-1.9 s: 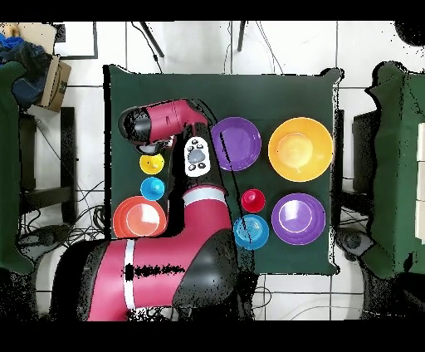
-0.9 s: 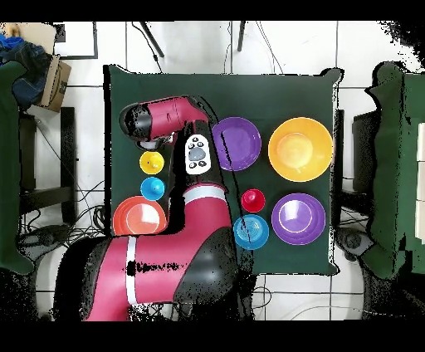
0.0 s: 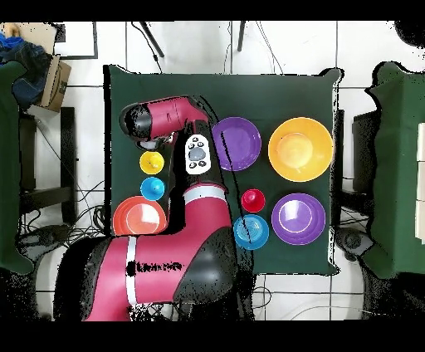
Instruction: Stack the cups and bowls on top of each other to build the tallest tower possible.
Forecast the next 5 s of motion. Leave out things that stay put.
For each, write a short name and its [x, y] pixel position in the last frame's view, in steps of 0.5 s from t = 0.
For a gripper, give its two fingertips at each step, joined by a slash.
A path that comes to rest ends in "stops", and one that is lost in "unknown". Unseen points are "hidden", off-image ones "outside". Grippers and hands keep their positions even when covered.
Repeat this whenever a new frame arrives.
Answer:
gripper: [162, 134]/[172, 136] [165, 122]/[165, 122] [166, 123]/[166, 123] [166, 123]/[166, 123] [166, 123]/[166, 123] [167, 123]/[167, 123] [171, 122]/[171, 122] [174, 121]/[174, 121] stops

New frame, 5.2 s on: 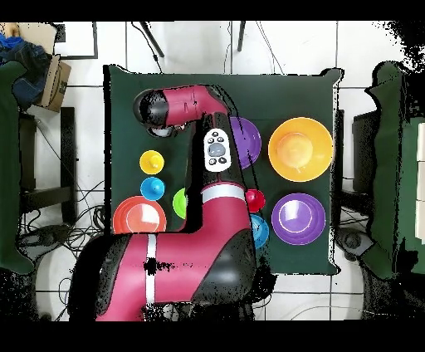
gripper: [178, 120]/[178, 120] [178, 120]/[178, 120] [178, 117]/[178, 117] [178, 115]/[178, 115] [178, 115]/[178, 115] [179, 114]/[179, 114] [183, 115]/[183, 115] [185, 113]/[185, 113] [183, 113]/[183, 113] stops

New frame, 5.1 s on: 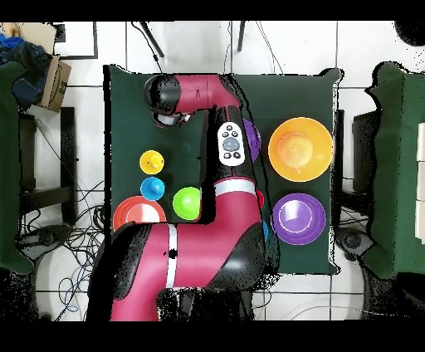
pink bowl: [168, 113] [168, 112] [173, 105] [181, 100] [183, 98] [183, 98] [181, 98] [183, 99] [187, 98] stops
gripper: [180, 114]/[180, 114] [179, 113]/[179, 113] [185, 105]/[185, 105] [192, 102]/[192, 102] [194, 100]/[194, 100] [194, 100]/[194, 100] [192, 99]/[192, 99] [195, 100]/[195, 100] [200, 100]/[200, 100] stops

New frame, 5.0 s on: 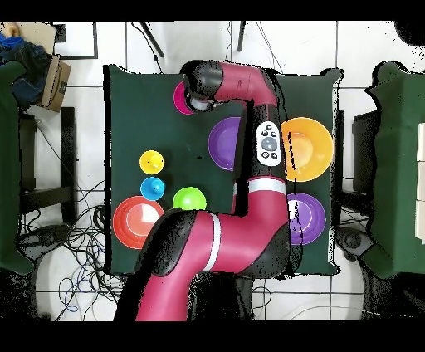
gripper: [202, 100]/[202, 100] [202, 100]/[202, 100] [203, 99]/[203, 99] [204, 98]/[204, 98] [204, 98]/[204, 98] [204, 98]/[204, 98] [199, 98]/[210, 103] stops

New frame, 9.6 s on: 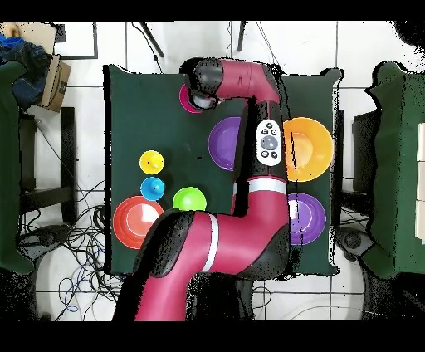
gripper: [202, 93]/[214, 98] [203, 91]/[215, 96] [204, 89]/[216, 94] [204, 89]/[216, 94] [202, 90]/[214, 94] [199, 88]/[212, 93] [198, 83]/[210, 88] [198, 80]/[211, 85] [198, 80]/[211, 84] [197, 80]/[210, 84] [195, 85]/[209, 89]

